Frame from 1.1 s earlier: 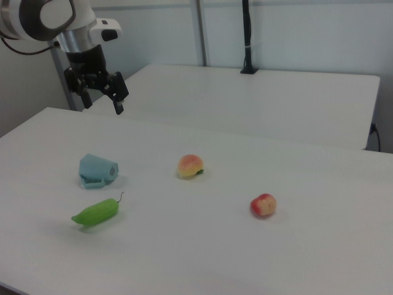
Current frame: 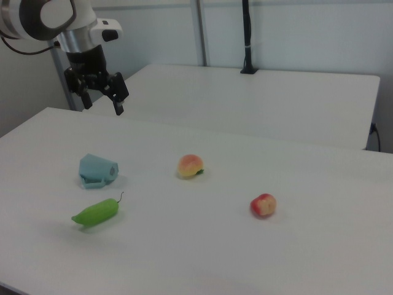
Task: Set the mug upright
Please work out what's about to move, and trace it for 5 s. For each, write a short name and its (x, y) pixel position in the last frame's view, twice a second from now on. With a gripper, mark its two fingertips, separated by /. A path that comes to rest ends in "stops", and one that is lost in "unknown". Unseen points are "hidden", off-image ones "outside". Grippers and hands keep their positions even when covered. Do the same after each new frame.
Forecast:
teal faceted mug: (98, 171) (98, 171) (98, 171) (98, 171) (98, 171) (98, 171) (98, 171) (98, 171) (98, 171) (92, 159) (85, 146)
gripper: (120, 113)/(91, 108) (120, 113)/(92, 108) (119, 116)/(91, 110) (88, 108)/(62, 102) (64, 109)/(42, 105) (60, 125)/(44, 125) (66, 145)/(53, 149) (81, 157)/(69, 162) (93, 156)/(83, 161) (103, 161)/(98, 164) (104, 159)/(103, 160)

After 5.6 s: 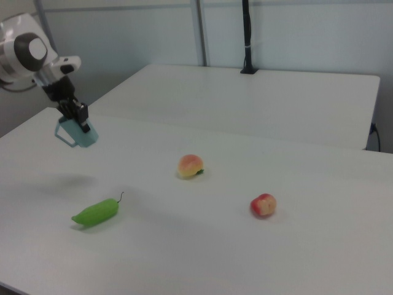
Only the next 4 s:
teal faceted mug: (78, 131) (85, 124) (99, 140) (112, 157) (121, 167) stops
gripper: (88, 132)/(88, 132) (99, 128)/(97, 128) (123, 152)/(121, 152) (134, 164)/(133, 164) (139, 165)/(127, 166) (143, 145)/(116, 148) (127, 111)/(100, 109) (100, 101)/(78, 90) (113, 99)/(87, 90)

